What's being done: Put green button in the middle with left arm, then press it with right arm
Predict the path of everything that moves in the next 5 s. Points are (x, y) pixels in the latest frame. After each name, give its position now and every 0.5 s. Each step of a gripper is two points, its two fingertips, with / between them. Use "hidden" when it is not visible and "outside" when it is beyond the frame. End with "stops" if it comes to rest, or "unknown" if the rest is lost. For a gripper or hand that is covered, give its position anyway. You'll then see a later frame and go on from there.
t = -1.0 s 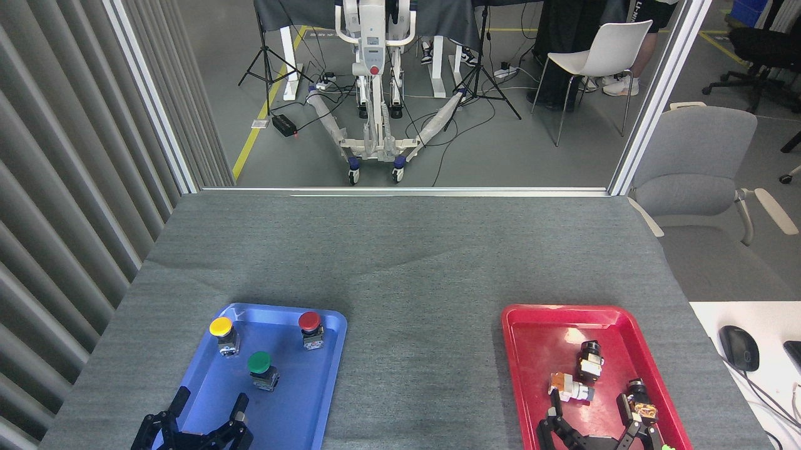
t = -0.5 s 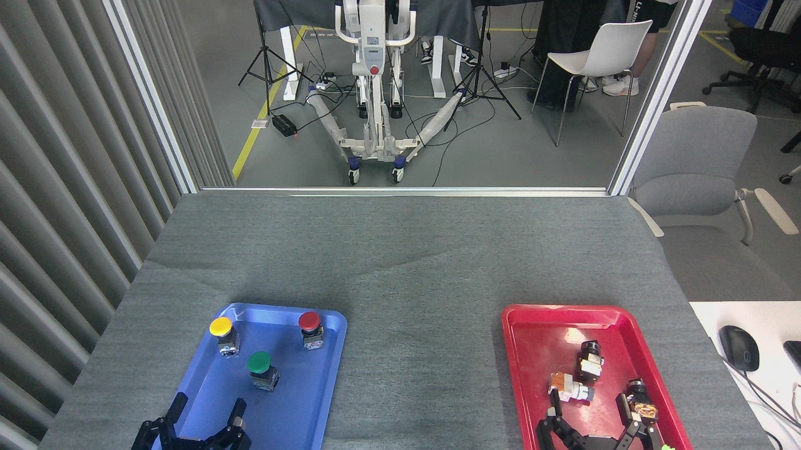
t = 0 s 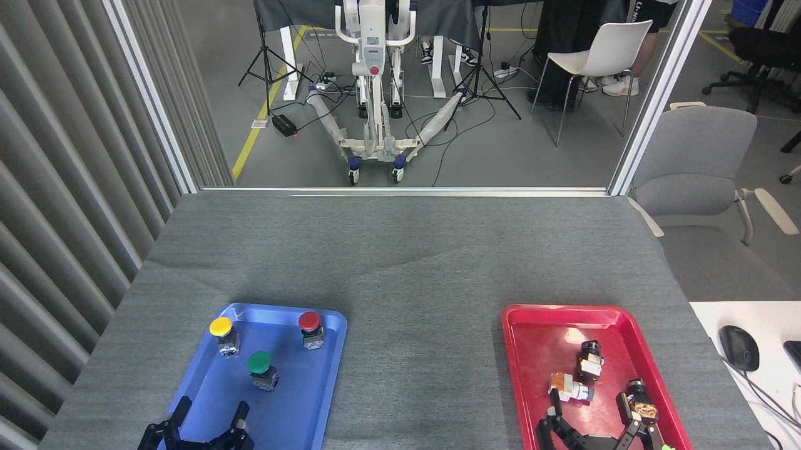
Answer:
green push button: (263, 371) (263, 371) (263, 371) (263, 371) (271, 368) (311, 352) (402, 382) (440, 400) stops
robot's left gripper: (188, 393)/(241, 397) (195, 390)/(246, 393) (213, 384)/(261, 389) (230, 368)/(274, 374) (257, 356)/(271, 358) (289, 342)/(289, 342) (429, 371)/(429, 371) (431, 373)/(456, 401) (421, 361)/(457, 398) (279, 356)/(331, 365) (202, 384)/(257, 385)
robot's right gripper: (617, 392)/(555, 389) (617, 392)/(555, 389) (617, 392)/(555, 390) (617, 392)/(555, 389) (617, 392)/(555, 389) (614, 391)/(553, 389) (614, 392)/(553, 389) (613, 392)/(551, 389) (608, 393)/(547, 391) (595, 388)/(539, 388) (511, 368)/(498, 369)

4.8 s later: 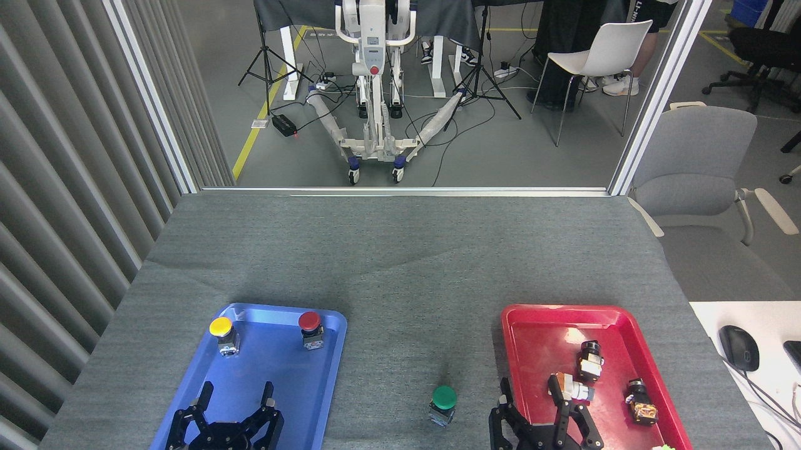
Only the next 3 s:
robot's right gripper: (536, 372)/(513, 374) (473, 367)/(464, 369) (452, 388)/(445, 389) (447, 394)/(447, 394) (475, 387)/(436, 395) (538, 370)/(480, 373) (602, 385)/(542, 380)

